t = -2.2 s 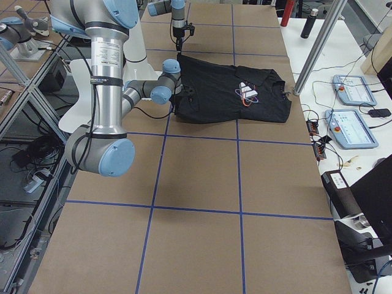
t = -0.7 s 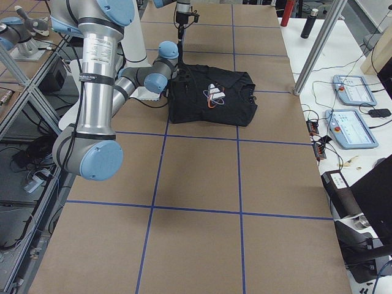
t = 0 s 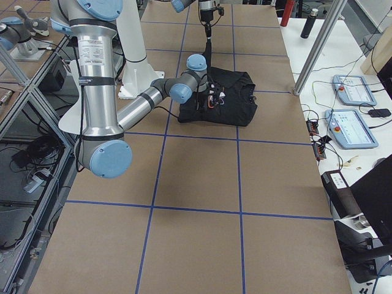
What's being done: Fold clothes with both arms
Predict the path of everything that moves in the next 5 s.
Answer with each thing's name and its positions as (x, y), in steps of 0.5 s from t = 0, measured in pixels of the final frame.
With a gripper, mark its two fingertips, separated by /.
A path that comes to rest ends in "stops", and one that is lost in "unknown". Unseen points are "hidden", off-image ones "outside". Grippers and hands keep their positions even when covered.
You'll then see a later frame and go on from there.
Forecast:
black printed t-shirt: (217, 94) (219, 93) (221, 93) (223, 93) (225, 93) (225, 94) stops
robot's left gripper: (209, 44)/(209, 44) (220, 45)/(220, 45) (230, 51)/(231, 51) (239, 54)/(239, 54) (243, 56)/(243, 56) (245, 59)/(245, 59) (245, 60)/(245, 60) (245, 59)/(246, 61) (237, 50)/(237, 55) (220, 51)/(218, 55) (205, 59)/(203, 64)
robot's right gripper: (202, 110)/(202, 110) (213, 113)/(213, 113) (223, 116)/(223, 116) (230, 121)/(230, 121) (237, 122)/(237, 123) (237, 127)/(237, 127) (238, 128)/(238, 128) (241, 123)/(240, 127) (244, 114)/(241, 125) (241, 115)/(239, 128) (240, 115)/(239, 128)

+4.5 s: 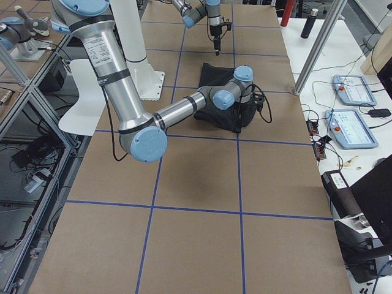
black printed t-shirt: (226, 97) (226, 97) (226, 97) (226, 97) (226, 97) (226, 96) (228, 95) (230, 93) (234, 90) (241, 86) (246, 86)
robot's left gripper: (219, 51)/(218, 55) (205, 59)/(202, 64) (202, 62)/(200, 67) (203, 63)/(200, 67) (204, 63)/(202, 67) (204, 64)/(202, 67) (203, 65)/(203, 66) (211, 61)/(211, 61) (236, 57)/(236, 57) (261, 61)/(261, 61) (270, 61)/(270, 62)

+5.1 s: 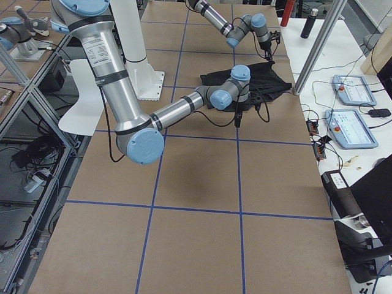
robot's left gripper: (271, 60)/(271, 62) (268, 53)/(267, 60) (252, 51)/(251, 57) (225, 59)/(225, 63) (206, 67)/(208, 70) (199, 72)/(202, 76) (199, 73)/(201, 78) (200, 74)/(202, 79) (201, 77)/(202, 80) (202, 78)/(202, 78) (201, 75)/(202, 75)
robot's right gripper: (240, 114)/(238, 127) (240, 112)/(238, 125) (240, 112)/(238, 125) (240, 112)/(238, 125) (240, 112)/(238, 125) (239, 113)/(238, 126) (239, 113)/(238, 126) (239, 113)/(238, 126) (239, 113)/(238, 126) (239, 113)/(238, 126) (235, 107)/(233, 119)

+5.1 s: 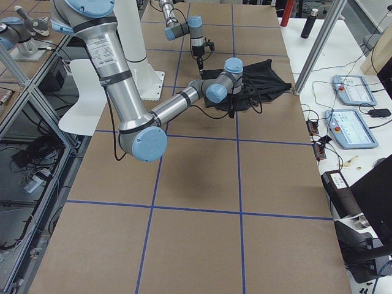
black printed t-shirt: (245, 85) (239, 83) (235, 81) stops
robot's left gripper: (201, 74)/(201, 75) (197, 65)/(197, 65) (194, 63)/(194, 64) stops
robot's right gripper: (234, 105)/(232, 118) (220, 93)/(217, 105) (207, 90)/(202, 101) (207, 89)/(200, 100) (209, 91)/(203, 100) (208, 91)/(202, 100) (206, 92)/(200, 101) (205, 93)/(200, 101) (204, 93)/(199, 101) (204, 94)/(199, 101) (203, 96)/(201, 98)

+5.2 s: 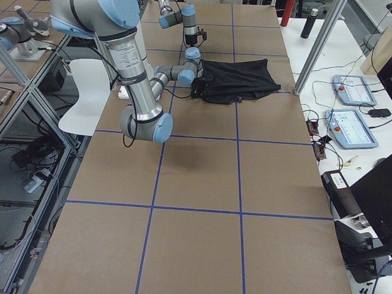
black printed t-shirt: (234, 81) (228, 82) (223, 83) (217, 83) (214, 84) (218, 85) (222, 86) (225, 87) (227, 87) stops
robot's left gripper: (194, 64)/(194, 64) (194, 63)/(194, 64) (193, 62)/(193, 62) (185, 54)/(185, 54) (185, 53)/(185, 53) (207, 58)/(208, 58) (224, 57)/(224, 57) (231, 58)/(232, 59) (236, 63)/(236, 63) (238, 65)/(238, 65) (238, 60)/(239, 65)
robot's right gripper: (202, 97)/(202, 97) (203, 95)/(203, 95) (197, 89)/(197, 89) (178, 78)/(178, 78) (182, 76)/(182, 76) (206, 79)/(206, 80) (222, 82)/(222, 82) (233, 88)/(233, 88) (240, 90)/(240, 90) (245, 93)/(245, 93) (248, 90)/(245, 96)

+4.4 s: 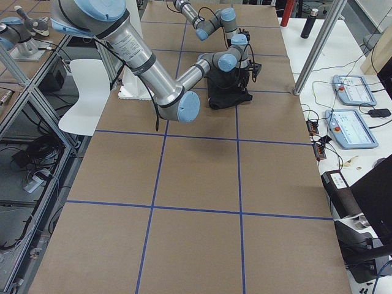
robot's left gripper: (238, 65)/(238, 65) (238, 62)/(239, 66) (237, 55)/(237, 61) (237, 36)/(234, 42) (243, 11)/(237, 19) (238, 0)/(233, 7) outside/(227, 5) outside/(223, 4) outside/(220, 3) outside outside
robot's right gripper: (244, 93)/(244, 93) (247, 91)/(245, 96) (252, 87)/(247, 97) (252, 106)/(251, 117) (245, 145)/(249, 161) (226, 187)/(232, 207) (207, 198)/(209, 221) (211, 183)/(211, 204) (211, 180)/(212, 200) stops

